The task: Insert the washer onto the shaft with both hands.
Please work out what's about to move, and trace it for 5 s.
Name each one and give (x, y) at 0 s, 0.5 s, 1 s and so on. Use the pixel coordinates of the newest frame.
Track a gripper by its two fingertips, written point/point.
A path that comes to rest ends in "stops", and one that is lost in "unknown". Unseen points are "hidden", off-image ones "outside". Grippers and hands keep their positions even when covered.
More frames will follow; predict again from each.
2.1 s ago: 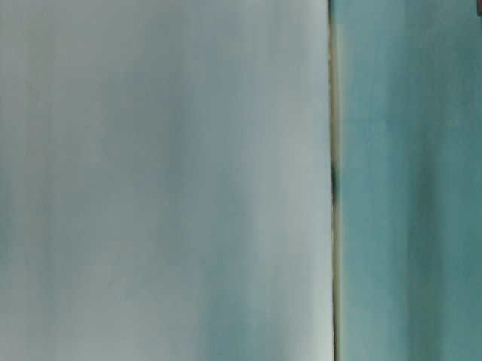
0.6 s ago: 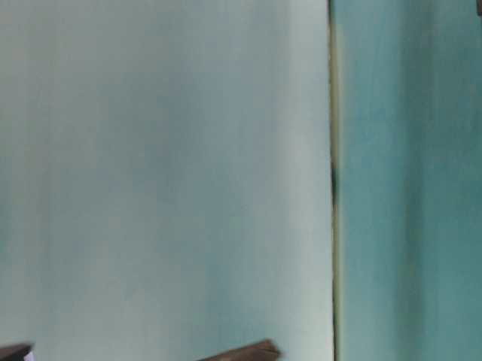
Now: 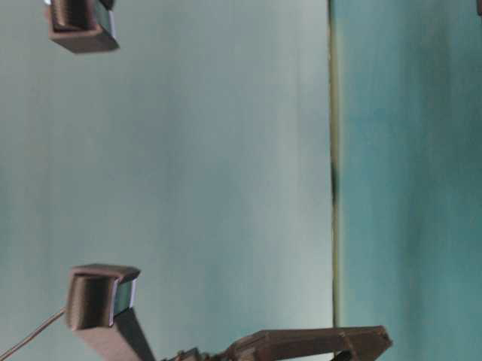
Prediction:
left gripper: (391, 343)/(384, 330) (396, 329)/(390, 316) (419, 323)/(397, 307) (450, 322)/(416, 303) (466, 318)/(448, 302) (480, 314)/(480, 300) (480, 313)/(480, 300) (480, 312)/(480, 299) (480, 312)/(480, 299) (480, 311)/(480, 299) (480, 308)/(480, 298)
right gripper: outside (397, 2)/(390, 4) (402, 7)/(395, 9) (419, 11)/(413, 14) (450, 7)/(447, 9) (480, 2)/(480, 5) (480, 3)/(480, 6) (480, 2)/(480, 8) (480, 0)/(480, 14) (480, 0)/(480, 12) (480, 1)/(480, 8)

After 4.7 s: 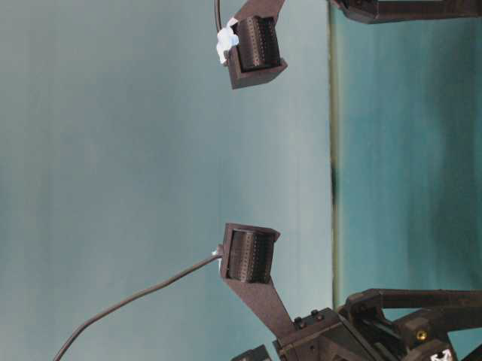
dark threaded steel shaft: hidden hidden (480, 30) (435, 47) (391, 63) (353, 80) (323, 99) (294, 117) (274, 129) stops
silver ring washer: hidden hidden hidden hidden hidden (307, 240) (284, 215) (260, 190) (248, 171) (253, 162) (256, 157)
left gripper: (480, 311)/(480, 299) (480, 305)/(480, 298) (480, 301)/(480, 297) (421, 281)/(417, 277) (360, 260)/(352, 256) (313, 237)/(305, 234) (286, 209)/(283, 210) (259, 181)/(260, 185) (245, 161)/(249, 166) (250, 152)/(254, 158) (253, 146)/(257, 152)
right gripper: (480, 0)/(480, 9) (480, 2)/(480, 7) (480, 2)/(480, 6) (446, 18)/(441, 23) (409, 34)/(400, 40) (376, 53)/(364, 59) (347, 77)/(336, 81) (318, 101)/(307, 103) (298, 116)/(287, 117) (293, 118)/(283, 119) (297, 117)/(287, 117)

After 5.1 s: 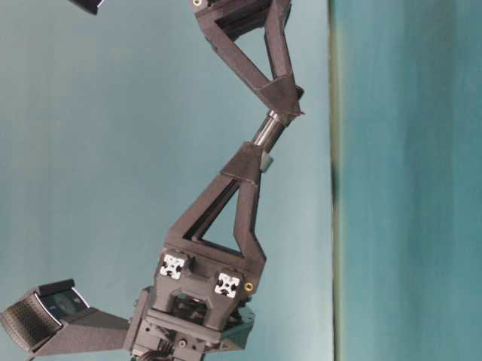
dark threaded steel shaft: (273, 128) (283, 126) (293, 125) (304, 125) (314, 127) (332, 132) (329, 145) (325, 149) (321, 150) (318, 151) (323, 149)
silver ring washer: (257, 156) (269, 153) (282, 151) (295, 152) (305, 154) (325, 156) (327, 150) (324, 149) (321, 149) (318, 150) (324, 147)
left gripper: (254, 146)/(258, 152) (267, 142)/(270, 148) (280, 139)/(282, 146) (296, 140)/(296, 147) (307, 142)/(305, 149) (331, 145)/(325, 150) (336, 139)/(328, 144) (329, 127)/(320, 132) (320, 115)/(311, 118) (310, 105)/(302, 108) (302, 140)/(294, 140)
right gripper: (297, 117)/(287, 117) (305, 114)/(295, 116) (313, 113)/(303, 114) (324, 113)/(313, 115) (334, 116)/(323, 118) (353, 120)/(340, 121) (348, 128)/(333, 128) (344, 131)/(328, 131) (341, 133)/(325, 133) (338, 134)/(322, 134) (343, 131)/(327, 131)

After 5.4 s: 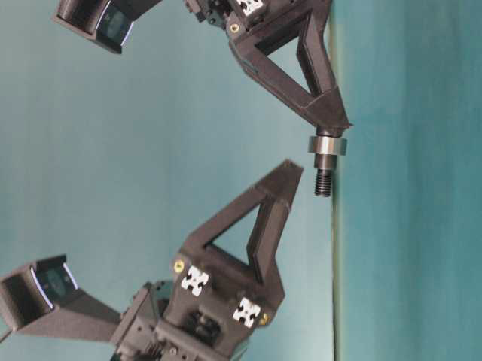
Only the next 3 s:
dark threaded steel shaft: (326, 148) (334, 143) (335, 133) (346, 117) (358, 93) stops
silver ring washer: (328, 146) (334, 141) (335, 130) (346, 114) (358, 89) stops
left gripper: (296, 165)/(288, 163) (300, 207)/(282, 205) (327, 246)/(303, 237) (331, 255)/(306, 244) (334, 258)/(309, 247) stops
right gripper: (346, 129)/(331, 129) (352, 123)/(337, 124) (354, 111)/(338, 113) (363, 95)/(348, 97) (376, 68)/(360, 71) stops

